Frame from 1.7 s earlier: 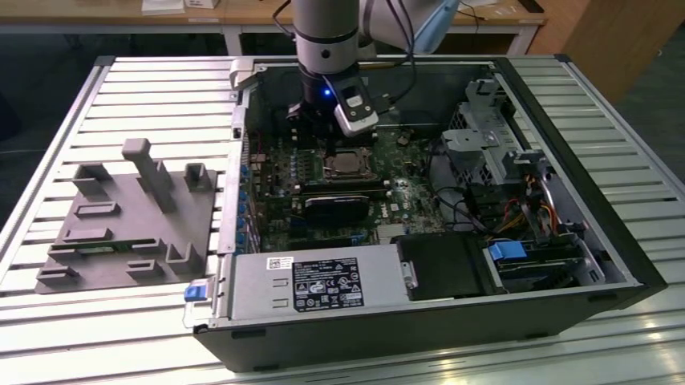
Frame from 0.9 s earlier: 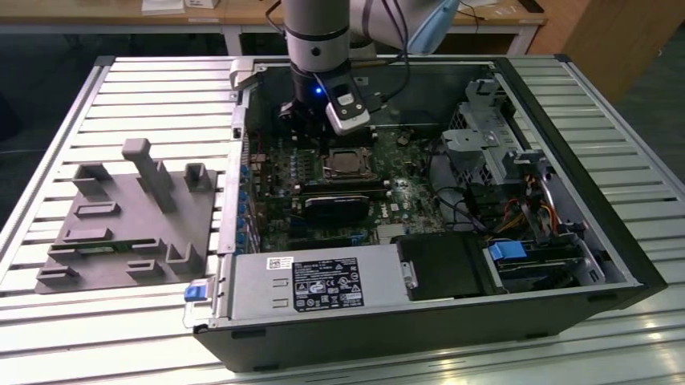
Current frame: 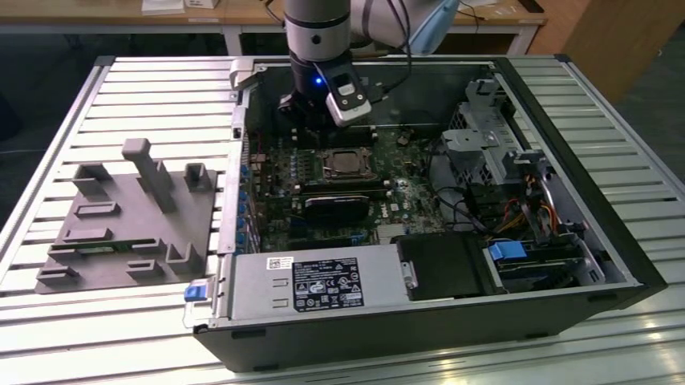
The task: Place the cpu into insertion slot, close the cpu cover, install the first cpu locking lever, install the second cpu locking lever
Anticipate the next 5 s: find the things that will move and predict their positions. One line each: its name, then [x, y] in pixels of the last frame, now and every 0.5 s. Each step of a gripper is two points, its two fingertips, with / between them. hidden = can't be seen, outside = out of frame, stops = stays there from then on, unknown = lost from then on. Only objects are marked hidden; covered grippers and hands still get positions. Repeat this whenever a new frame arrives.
gripper: [327, 151]/[326, 151] [326, 150]/[326, 150] [322, 150]/[322, 150] [317, 150]/[317, 150] [315, 150]/[315, 150] [314, 149]/[314, 149] [312, 149]/[312, 149] [309, 149]/[309, 149] [308, 144]/[308, 144] [307, 140]/[306, 140] [304, 136]/[304, 136]

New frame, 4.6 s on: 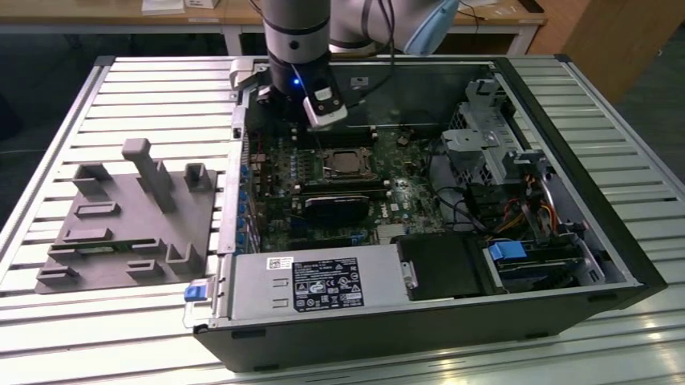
metal cpu locking lever: [318, 141] [318, 141] [318, 141] [318, 141] [319, 140] [322, 138] [325, 137] [334, 140] [339, 142] stops
gripper: [306, 140]/[306, 140] [304, 135]/[303, 135] [304, 134]/[304, 134] [305, 134]/[305, 134] [307, 133]/[307, 133] [313, 133]/[313, 133] [322, 133]/[322, 133] [329, 132]/[329, 132] [330, 132]/[330, 132] [333, 133]/[333, 133] [339, 133]/[339, 133]

